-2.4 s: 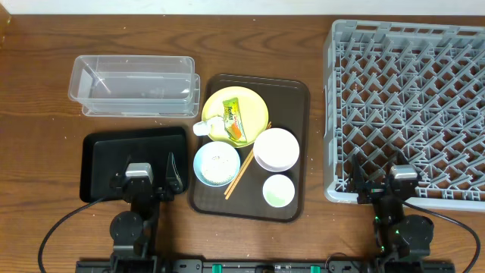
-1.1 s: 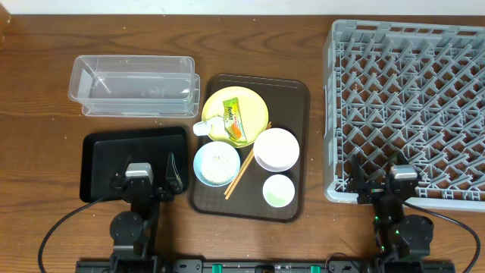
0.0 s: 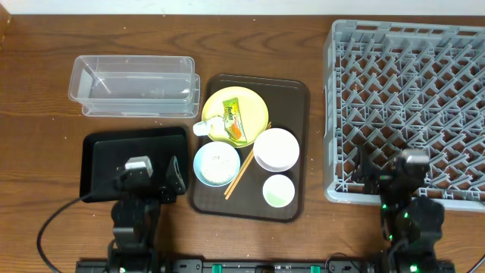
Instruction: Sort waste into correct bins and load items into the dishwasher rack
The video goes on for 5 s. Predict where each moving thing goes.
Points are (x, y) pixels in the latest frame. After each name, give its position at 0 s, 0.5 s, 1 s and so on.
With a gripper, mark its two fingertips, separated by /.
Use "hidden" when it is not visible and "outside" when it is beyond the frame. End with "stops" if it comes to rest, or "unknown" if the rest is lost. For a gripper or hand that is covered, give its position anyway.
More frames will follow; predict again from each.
crumpled white tissue: (209, 126) (209, 126) (209, 126) (209, 126) (209, 126) (210, 124) (208, 108) (171, 73) hidden (149, 81) (149, 81)
robot's left gripper: (138, 162)/(174, 157) (143, 155)/(179, 149) (147, 159)/(182, 152) (160, 118)/(193, 116) (191, 124)/(217, 127) (201, 130)/(209, 131) (203, 120)/(203, 121) (157, 83)/(163, 83) (168, 82)/(187, 82) (198, 112)/(228, 110) (221, 109)/(251, 109)
robot's right gripper: (361, 145)/(403, 146) (359, 125)/(401, 128) (357, 113)/(398, 116) stops

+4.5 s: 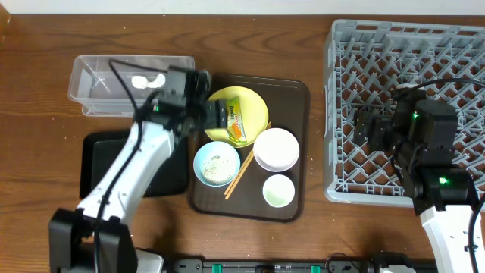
green snack wrapper: (235, 120) (235, 120) (235, 120) (235, 121) (208, 91) hidden hidden hidden hidden (174, 88) (174, 88)
robot's left gripper: (198, 112)/(228, 110) (221, 109)/(251, 109) (219, 120)/(250, 121) (231, 123)/(236, 124) (201, 84)/(204, 83) (144, 75)/(164, 68) (143, 86)/(173, 76) (182, 114)/(216, 108) (216, 146)/(246, 145) (231, 162)/(249, 163) (241, 165)/(242, 165)

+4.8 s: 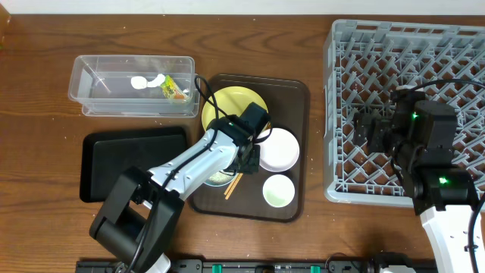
light blue bowl: (217, 164) (201, 156) (185, 147) (178, 148) (167, 147) (164, 142) (161, 137) stops
white rice grains: (217, 168) (201, 160) (185, 152) (171, 156) (156, 164) stops
robot's left gripper: (239, 166)/(246, 166) (239, 162)/(240, 162) (206, 138)/(207, 138) (183, 138)/(183, 138) (164, 134)/(164, 133) (154, 128)/(154, 127) stops

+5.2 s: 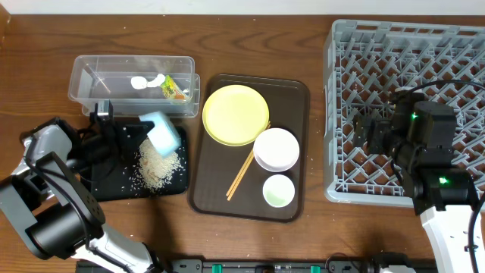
light blue bowl: (160, 133) (171, 140) (202, 149) (212, 156) (215, 160) stops
pale green cup: (278, 190) (278, 190) (278, 190) (278, 190) (278, 190) (278, 190) (278, 190) (277, 191) (273, 191) (266, 168) (247, 91)
robot's left gripper: (153, 125)/(153, 125) (173, 136)/(173, 135) (217, 151)/(217, 151) (231, 159)/(232, 159) (227, 162)/(244, 165) (227, 143)/(249, 149) (224, 149)/(247, 154) (247, 171)/(269, 180) (258, 188)/(263, 190) (253, 164)/(254, 164) (241, 97)/(242, 97)
robot's right gripper: (355, 118)/(397, 120) (355, 118)/(397, 120) (356, 116)/(397, 118) (356, 116)/(397, 118) (356, 116)/(398, 118) (357, 116)/(398, 118) (357, 116)/(399, 118) (357, 116)/(399, 118) (357, 118)/(398, 120) (361, 115)/(403, 118) (319, 125)/(350, 118)

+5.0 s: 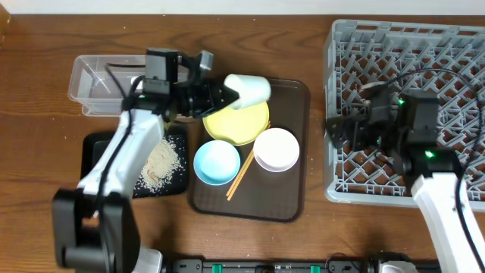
pale green cup: (247, 91) (284, 113) (287, 116) (287, 118) (287, 119) (327, 128) (377, 139) (427, 150) (421, 157) stops
robot's left gripper: (241, 97)/(242, 97) (275, 119)/(276, 119) (278, 122)/(279, 121) (280, 124)/(280, 124) (279, 126)/(281, 123) (257, 130)/(268, 122) (210, 124)/(227, 118) (198, 125)/(217, 120) (193, 129)/(215, 123) (176, 136)/(200, 130) (169, 137)/(194, 131)
robot's right gripper: (319, 125)/(350, 118) (287, 145)/(298, 126) (286, 131)/(292, 109) (286, 136)/(289, 113) (286, 134)/(288, 115) (296, 125)/(307, 115) (380, 113)/(404, 115) (421, 150)/(444, 160) (403, 146)/(440, 164) (371, 89)/(403, 92) (290, 124)/(311, 113)

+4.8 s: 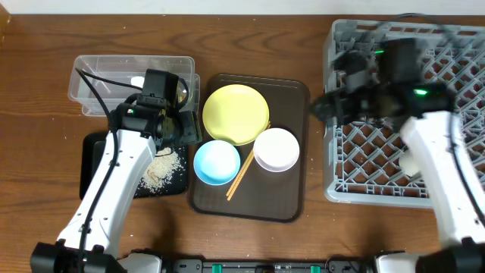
pale pink bowl: (276, 149) (276, 149) (276, 150) (277, 151) (323, 79) (378, 37) (390, 36) (378, 39) (365, 51) (353, 67) (351, 70)
robot's left gripper: (171, 137)/(195, 131) (168, 139)/(193, 133) (168, 140)/(193, 134) (168, 140)/(193, 134) (168, 140)/(193, 134) (168, 140)/(193, 134) (168, 140)/(193, 134) (168, 140)/(193, 134) (168, 141)/(193, 134) (167, 142)/(193, 136) (127, 164)/(150, 148)
robot's right gripper: (306, 110)/(332, 99) (286, 138)/(303, 131) (295, 143)/(297, 142) (297, 144)/(297, 144) (349, 61)/(349, 61) (420, 28)/(420, 28) (405, 36)/(405, 36) (394, 40)/(394, 40) (378, 59)/(378, 59) (354, 60)/(375, 61) (273, 107)/(290, 102)

